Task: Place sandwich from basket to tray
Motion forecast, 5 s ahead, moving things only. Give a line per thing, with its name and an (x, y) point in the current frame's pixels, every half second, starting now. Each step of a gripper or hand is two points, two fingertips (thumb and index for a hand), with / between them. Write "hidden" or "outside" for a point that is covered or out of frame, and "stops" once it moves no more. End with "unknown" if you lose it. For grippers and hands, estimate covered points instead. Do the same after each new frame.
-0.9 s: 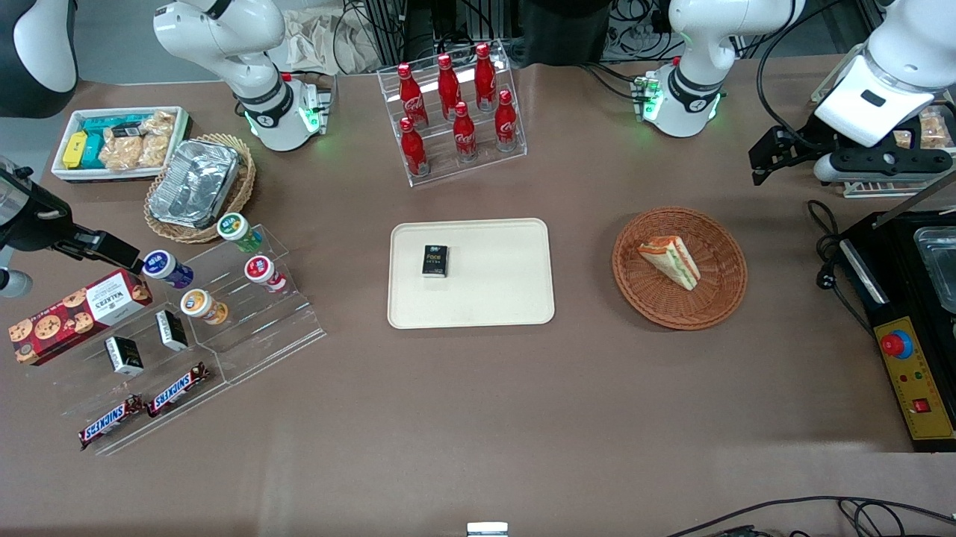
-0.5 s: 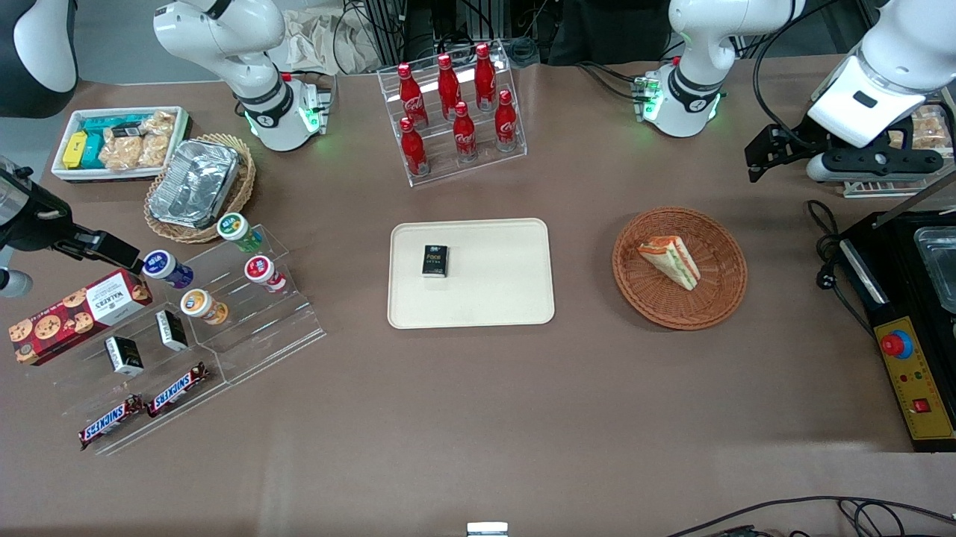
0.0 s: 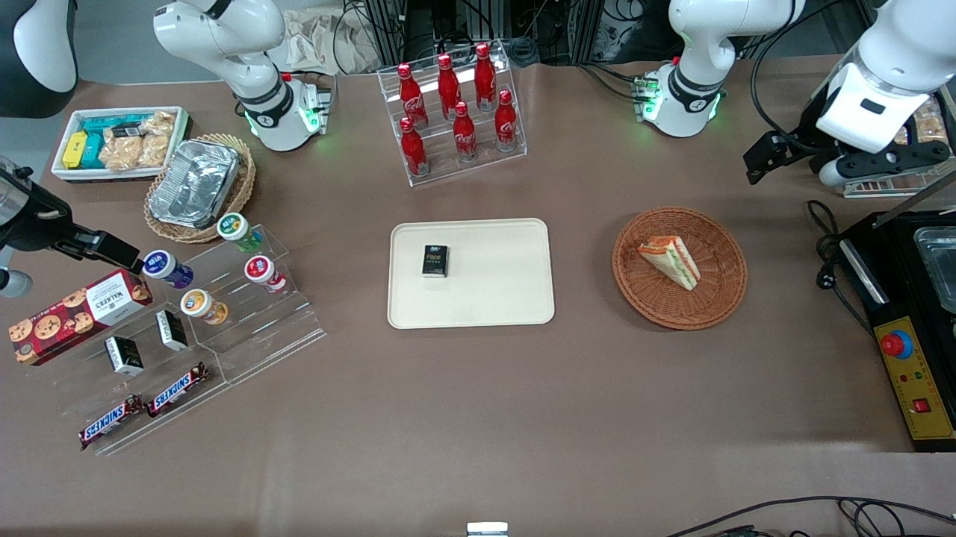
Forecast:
wrapped triangular sandwich: (672, 261) (672, 261) (672, 261) (672, 261) (672, 261) (672, 261) (682, 266) (691, 240) (634, 229) (573, 242) (541, 256)
gripper: (751, 180)/(809, 171) (729, 186)/(776, 161) (709, 223)/(747, 196) (684, 244)/(714, 217) (661, 258)/(687, 233) (659, 260)/(677, 244) (671, 262)/(680, 254) (693, 224)/(702, 219) (610, 206)/(621, 204) (553, 215)/(562, 216) (530, 234)/(539, 236)

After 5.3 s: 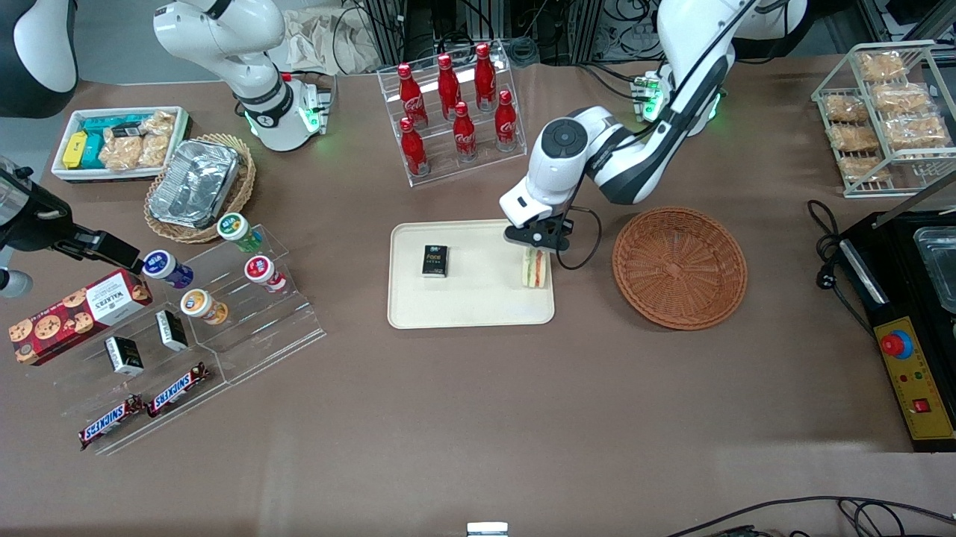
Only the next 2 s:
human hand: outside outside outside (601, 33)/(605, 41) (501, 33)/(498, 43)
gripper: (529, 240)/(537, 242) (524, 247)/(534, 249) (506, 259)/(540, 266) (552, 260)/(602, 261) (632, 238)/(687, 239)

